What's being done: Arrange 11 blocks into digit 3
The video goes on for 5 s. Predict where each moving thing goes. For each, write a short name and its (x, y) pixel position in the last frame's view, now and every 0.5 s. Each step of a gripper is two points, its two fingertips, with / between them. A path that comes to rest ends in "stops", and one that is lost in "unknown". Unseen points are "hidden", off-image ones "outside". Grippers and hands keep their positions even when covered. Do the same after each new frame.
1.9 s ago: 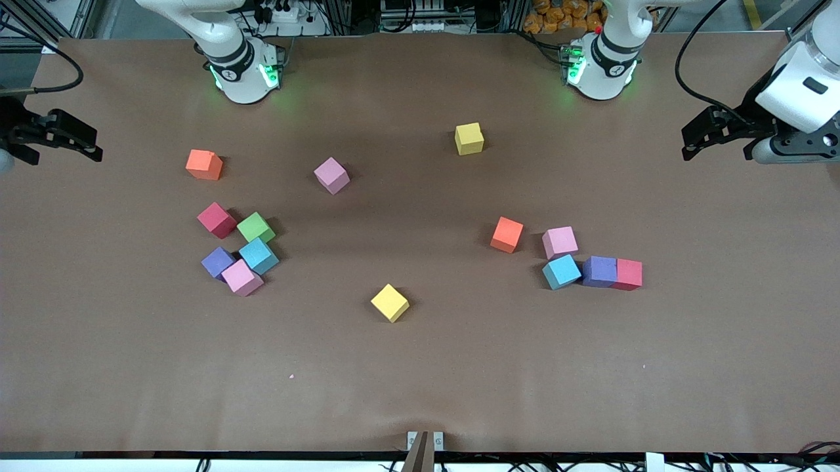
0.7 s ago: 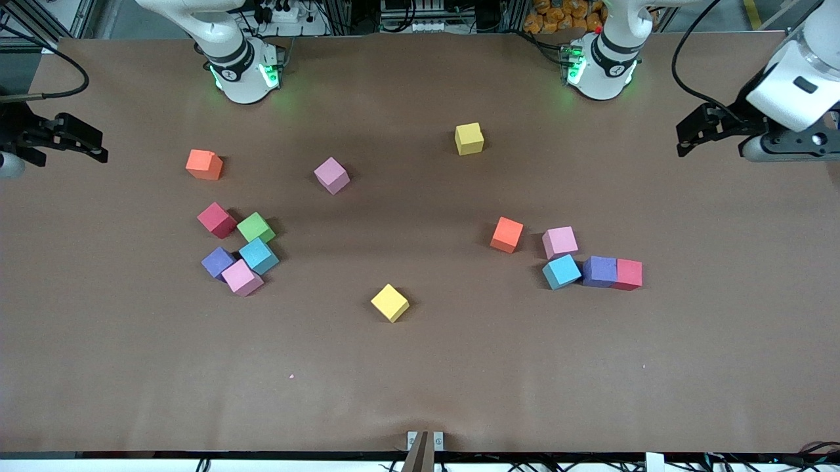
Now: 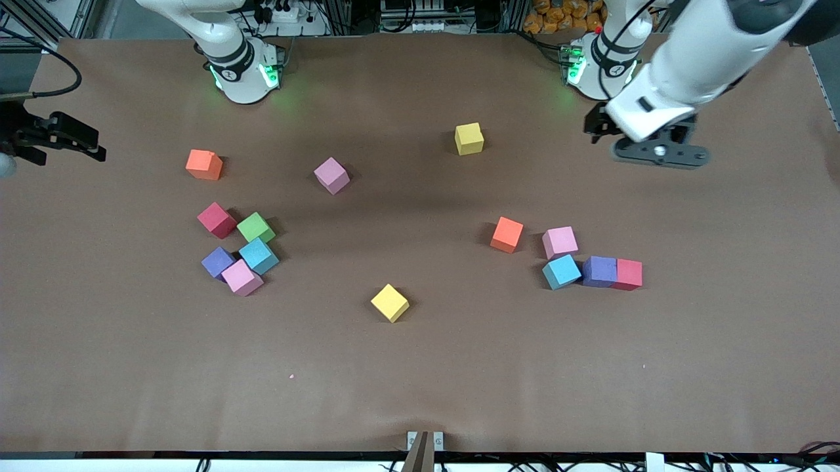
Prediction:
yellow cube: (469, 138) (469, 138) hidden hidden (469, 138) (469, 138) (469, 139) (469, 139) (468, 138) (458, 141) (445, 145)
robot's left gripper: (595, 141)/(646, 146) (513, 145)/(555, 147) (466, 141)/(502, 136) (449, 149)/(480, 138) (451, 148)/(480, 137) (452, 148)/(481, 137) (454, 145)/(484, 133) (454, 144)/(484, 132) (454, 142)/(483, 131) (453, 141)/(472, 135) (432, 141)/(451, 138)
robot's right gripper: (48, 160)/(103, 156) (58, 162)/(112, 159) (77, 172)/(128, 169) (95, 182)/(144, 177) (115, 184)/(162, 178) (124, 183)/(169, 177) (123, 183)/(168, 177) (121, 182)/(165, 176) (120, 179)/(165, 172) (125, 179)/(169, 172) (132, 186)/(175, 179)

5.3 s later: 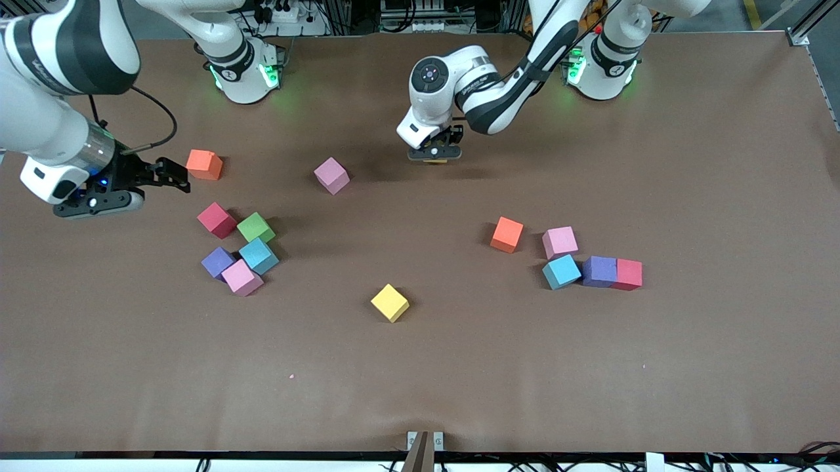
pink cube: (332, 176) (332, 176) (332, 176) (332, 176) (332, 176) (332, 176) (332, 176) (333, 175) (336, 174) (342, 181) (362, 172)
robot's left gripper: (425, 146)/(445, 145) (419, 156)/(438, 155) (410, 154)/(438, 151) (415, 162)/(448, 157) (455, 195)/(491, 185) (484, 228)/(521, 225) (484, 229)/(519, 239) (487, 231)/(520, 244) (490, 230)/(522, 243) (497, 228)/(520, 238) (501, 232)/(521, 239)
robot's right gripper: (144, 196)/(187, 188) (173, 206)/(213, 197) (214, 210)/(252, 198) (252, 208)/(286, 192) (294, 202)/(324, 183) (309, 189)/(336, 169) (318, 184)/(343, 163) (322, 186)/(346, 165) (326, 183)/(342, 169) (333, 190)/(343, 173) (385, 162)/(390, 144)

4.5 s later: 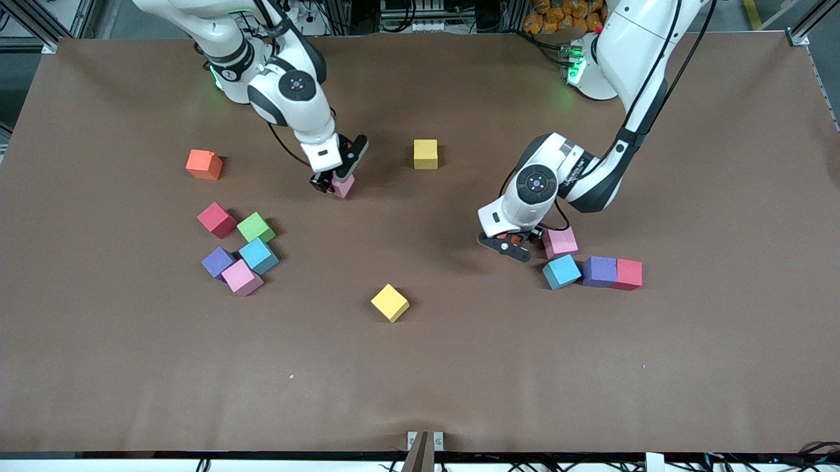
pink cube: (340, 182) (361, 173) (381, 163) (398, 156) stops
orange cube: (508, 233) (516, 227) (525, 221) (534, 216) (545, 210) (557, 199) (560, 190) (557, 188) (545, 182) (518, 166) (490, 152)
robot's left gripper: (496, 228)/(520, 238) (500, 232)/(521, 240) (510, 222)/(533, 229) (520, 213)/(543, 219) (528, 209)/(551, 217) (546, 196)/(570, 205) (552, 188)/(575, 198) (550, 185)/(571, 195) (538, 179)/(558, 189) (514, 164)/(532, 177) (475, 141)/(489, 155)
robot's right gripper: (331, 190)/(341, 174) (382, 163)/(388, 146) (390, 167)/(393, 149) (395, 167)/(398, 150) (394, 167)/(397, 150) (398, 167)/(400, 149) (400, 167)/(403, 149) (400, 173)/(404, 146) (394, 168)/(399, 142) (366, 159)/(378, 133) (297, 190)/(321, 165)

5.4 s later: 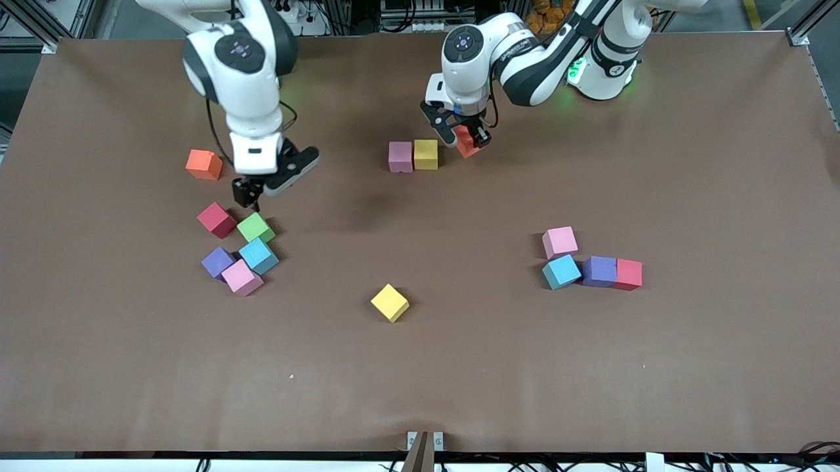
orange cube: (467, 140) (465, 144) (462, 147) (455, 150) (452, 152) stops
green cube: (256, 229) (256, 229) (256, 229) (256, 229) (255, 228) (255, 226) (255, 226) (255, 226) (256, 228) (269, 226) (311, 213)
robot's left gripper: (466, 130)/(477, 145) (464, 131)/(472, 147) (464, 137)/(469, 153) (454, 140)/(458, 156) (452, 144)/(455, 160) (449, 146)/(452, 162) (449, 143)/(455, 170) (456, 126)/(468, 153) (491, 170)/(520, 194) (553, 217)/(595, 229) (543, 242)/(580, 232)
robot's right gripper: (255, 209)/(286, 185) (233, 234)/(266, 212) (235, 248)/(263, 225) (240, 246)/(267, 224) (237, 243)/(264, 220) (236, 240)/(262, 217) (234, 236)/(260, 213) (235, 231)/(263, 212) (242, 229)/(260, 217) (251, 228)/(268, 217) (297, 214)/(315, 205)

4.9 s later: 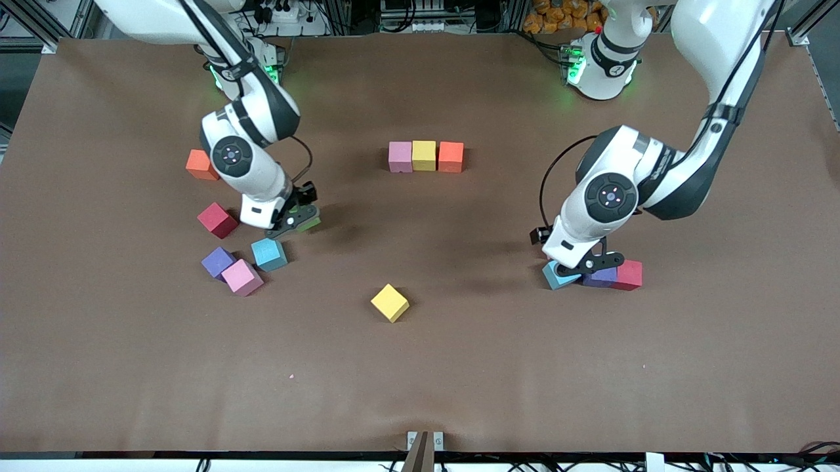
green cube: (303, 215) (339, 204) (364, 195) (389, 185) (399, 181) stops
pink cube: (559, 243) (559, 243) (559, 243) (559, 243) (555, 247) (548, 254) (551, 257) (560, 257) (569, 259) (580, 260) (595, 256)
robot's left gripper: (544, 240)/(582, 232) (552, 247)/(586, 234) (547, 246)/(580, 232) (547, 248)/(579, 234) (550, 247)/(569, 238) (537, 255)/(558, 247) (533, 261)/(554, 253) (550, 260)/(572, 251) (559, 262)/(581, 251) (576, 266)/(597, 253) (590, 263)/(611, 250)
robot's right gripper: (289, 217)/(307, 207) (337, 200)/(357, 193) (382, 185)/(402, 182) (387, 187)/(406, 184) (391, 181)/(410, 178) (391, 177)/(410, 174) (392, 175)/(411, 173) (391, 176)/(411, 174) (384, 184)/(416, 182) (344, 228)/(378, 228) (268, 253)/(304, 245)

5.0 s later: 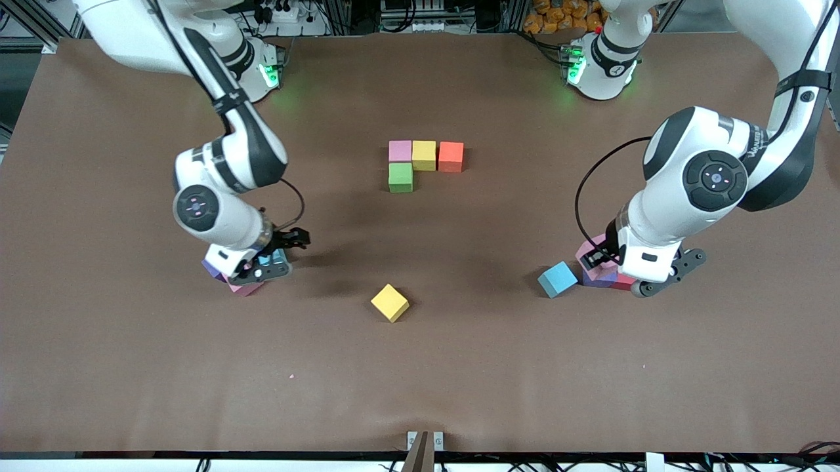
light blue cube: (269, 253) (269, 253) (269, 253) (269, 253) (270, 254) (278, 255) (319, 244) (373, 217) (385, 209) (395, 203) (400, 201)
pink cube: (596, 256) (596, 251) (584, 242) (562, 232) (542, 225) stops
robot's left gripper: (590, 263)/(611, 250) (588, 256)/(610, 243) (581, 247)/(603, 235) (554, 237)/(575, 223) (534, 228)/(555, 214) stops
robot's right gripper: (266, 253)/(302, 245) (254, 256)/(288, 242) (256, 257)/(288, 240) (251, 261)/(283, 244) (252, 260)/(282, 245) (262, 258)/(280, 250) (307, 245)/(326, 240) (363, 215)/(383, 214) (382, 201)/(401, 202) (384, 202)/(403, 203) (393, 200)/(411, 201)

